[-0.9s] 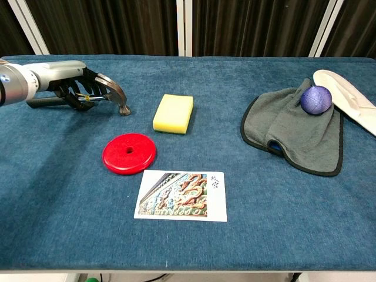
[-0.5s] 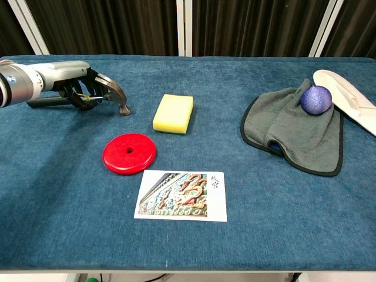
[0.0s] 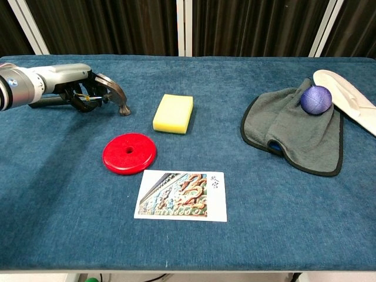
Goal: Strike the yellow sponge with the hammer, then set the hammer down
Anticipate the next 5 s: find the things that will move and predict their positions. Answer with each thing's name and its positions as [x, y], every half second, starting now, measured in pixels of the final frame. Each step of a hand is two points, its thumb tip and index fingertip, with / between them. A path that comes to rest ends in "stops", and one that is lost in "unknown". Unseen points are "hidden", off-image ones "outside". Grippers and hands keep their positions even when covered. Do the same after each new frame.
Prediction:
claw hammer with black handle: [83, 99] [83, 98] [80, 99] [80, 82] [106, 62] [126, 74] [129, 73] [130, 89] [116, 74] [94, 84] [82, 103]
black five-fingered robot hand: [98, 103]/[106, 102] [96, 103]/[102, 103] [94, 100]/[100, 104] [97, 88]/[104, 90] [124, 67]/[134, 70] [145, 80]/[153, 84] [148, 80]/[155, 84] [148, 95]/[154, 100] [135, 80]/[141, 85] [111, 90]/[119, 90] [49, 77]/[55, 50]

